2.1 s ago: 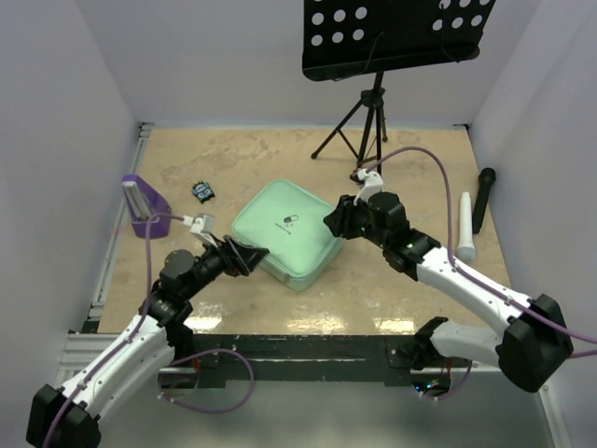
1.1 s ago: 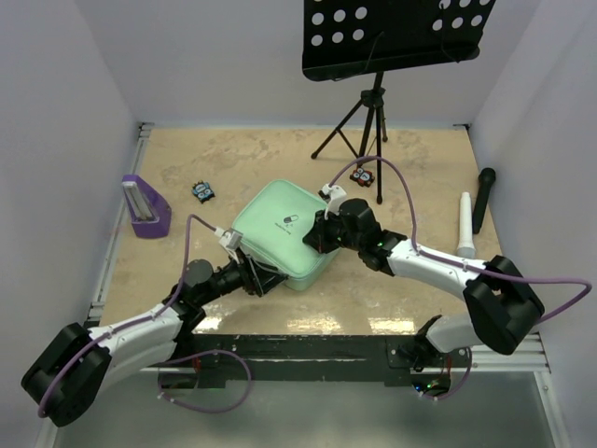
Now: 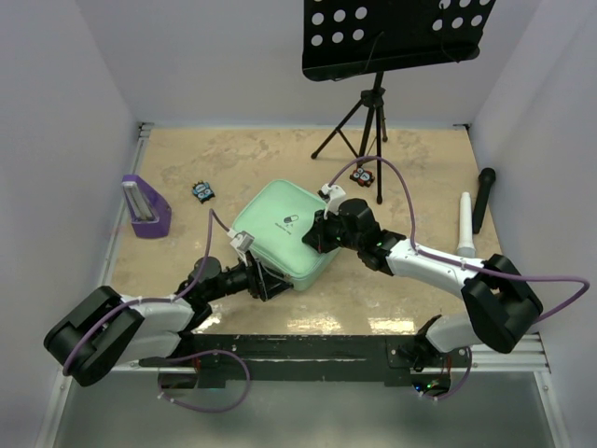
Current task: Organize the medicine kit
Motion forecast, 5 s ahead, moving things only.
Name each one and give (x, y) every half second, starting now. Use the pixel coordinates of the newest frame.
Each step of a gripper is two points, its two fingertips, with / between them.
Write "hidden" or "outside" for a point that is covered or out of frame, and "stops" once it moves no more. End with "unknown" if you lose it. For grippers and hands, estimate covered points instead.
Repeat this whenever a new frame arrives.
mint green medicine case: (286, 234) (286, 234) (286, 234) (286, 234) (287, 234) (289, 234) (290, 234) (290, 234) (289, 233) (283, 231) (272, 231)
robot's left gripper: (283, 276)/(292, 284) (286, 279)/(294, 286) (293, 283)/(298, 292) (294, 282)/(298, 292) (280, 253)/(291, 262) (265, 227)/(283, 229) (261, 227)/(281, 230) (230, 205)/(259, 202) (235, 215)/(263, 213) (228, 224)/(254, 221) (215, 237)/(242, 231)
robot's right gripper: (304, 238)/(304, 238) (303, 239)/(303, 239) (303, 238)/(303, 238) (303, 238)/(303, 238) (309, 232)/(310, 232) (306, 272)/(308, 271) (302, 286)/(306, 284) (312, 273)/(330, 274) (315, 246)/(333, 250) (308, 240)/(324, 241) (301, 234)/(318, 234)

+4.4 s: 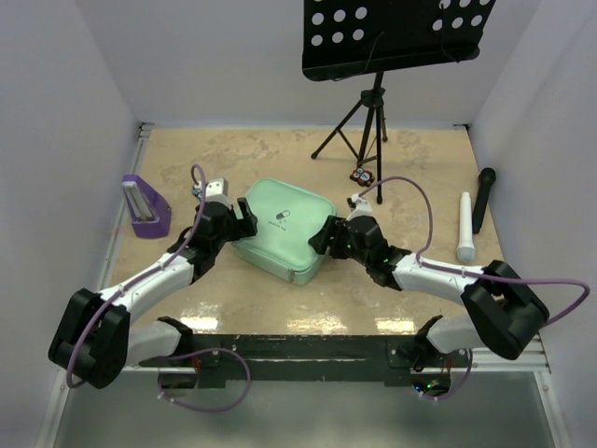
mint green medicine case: (285, 231) (272, 231) stops
robot's left gripper: (230, 222)/(256, 219) (216, 237)/(242, 231) (232, 216)/(260, 215) (281, 212)/(306, 221) (289, 219)/(311, 227) stops
robot's right gripper: (309, 241)/(326, 243) (300, 234)/(317, 234) (309, 241)/(325, 238) (317, 253)/(329, 251) (304, 279)/(314, 273) (296, 284)/(309, 277) (291, 282)/(303, 277) (288, 281)/(300, 276) (288, 277)/(298, 273) (287, 277)/(295, 274) (287, 276)/(293, 274)

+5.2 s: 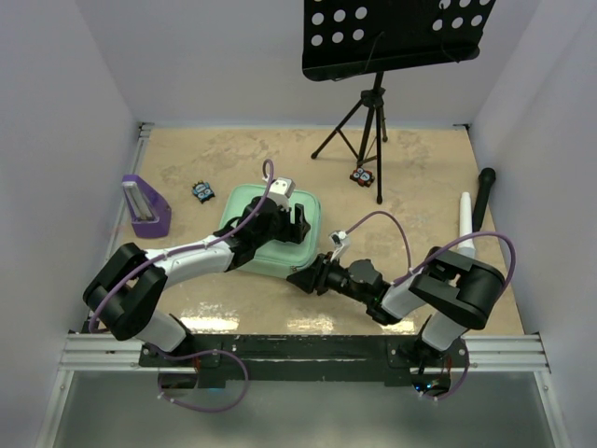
robot's left gripper: (288, 220)/(308, 226) (288, 220)/(308, 226) (288, 220)/(308, 226) (287, 220)/(308, 226) (261, 218)/(290, 219) (240, 257)/(264, 245) (242, 270)/(261, 254) (243, 265)/(259, 250) (248, 258)/(257, 249) (246, 258)/(255, 248) (243, 251)/(253, 241)
robot's right gripper: (287, 276)/(292, 274) (287, 274)/(290, 274) (289, 272)/(289, 272) (289, 273)/(289, 273) (287, 271)/(287, 271) (287, 270)/(287, 270) (288, 269)/(288, 269) (289, 270)/(289, 270) (292, 271)/(292, 271) (298, 270)/(298, 270) (302, 269)/(302, 269)

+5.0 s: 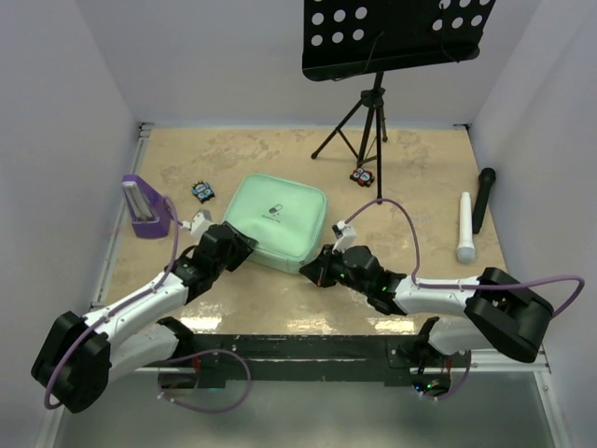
mint green medicine case: (275, 223) (283, 220) (286, 219) (286, 219) (286, 219) (293, 219) (302, 220) stops
robot's left gripper: (243, 251)/(253, 241) (243, 239)/(257, 229) (234, 236)/(257, 221) (254, 253)/(276, 237) (258, 257)/(279, 240) (258, 245)/(270, 234) (264, 229)/(264, 229) (263, 228)/(263, 228) (263, 225)/(263, 225) (261, 223)/(261, 223) (246, 221)/(246, 221)
robot's right gripper: (302, 269)/(302, 269) (304, 268)/(304, 268) (304, 268)/(304, 268) (303, 269)/(303, 269) (302, 269)/(302, 269) (303, 269)/(303, 269) (307, 270)/(307, 270) (308, 270)/(308, 270) (308, 268)/(308, 268) (313, 266)/(313, 266) (326, 262)/(326, 262)

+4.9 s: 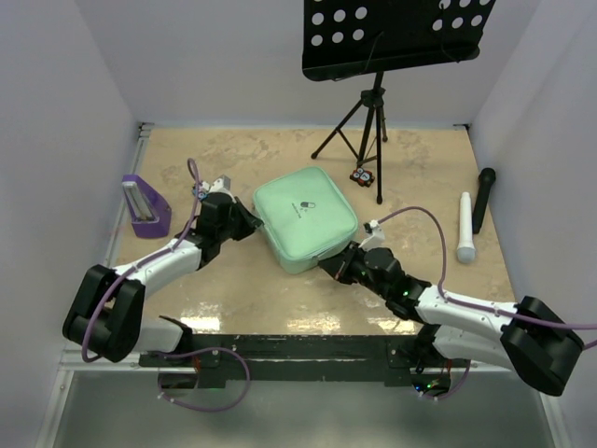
robot's left gripper: (258, 221)/(258, 221) (239, 225)/(241, 224) (232, 232)/(249, 221) (230, 236)/(247, 225) (232, 238)/(249, 227) (270, 227)/(288, 222) (284, 252)/(297, 254) (297, 263)/(309, 267) (302, 265)/(315, 268) stops
robot's right gripper: (321, 262)/(321, 262) (327, 262)/(327, 262) (321, 261)/(321, 261) (308, 263)/(308, 263) (292, 266)/(292, 266) (301, 269)/(301, 269) (303, 271)/(303, 271) stops

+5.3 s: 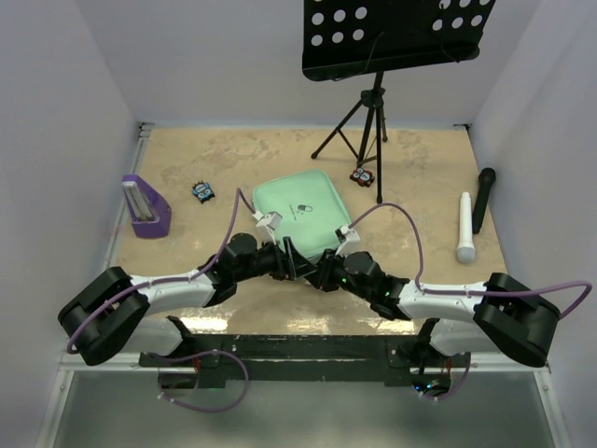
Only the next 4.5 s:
mint green medicine case: (302, 222) (302, 222) (303, 221) (304, 219) (308, 218) (311, 217) (311, 217) (313, 216) stops
robot's left gripper: (303, 264)/(316, 265) (303, 264)/(316, 265) (300, 263)/(313, 264) (296, 260)/(311, 258) (273, 266)/(289, 261) (263, 257)/(281, 250) (269, 253)/(286, 245) (278, 245)/(287, 241) (281, 237)/(281, 237) (275, 237)/(275, 237)
robot's right gripper: (302, 274)/(305, 273) (303, 273)/(303, 273) (306, 272)/(306, 272) (308, 269)/(308, 269) (314, 265)/(314, 265) stops

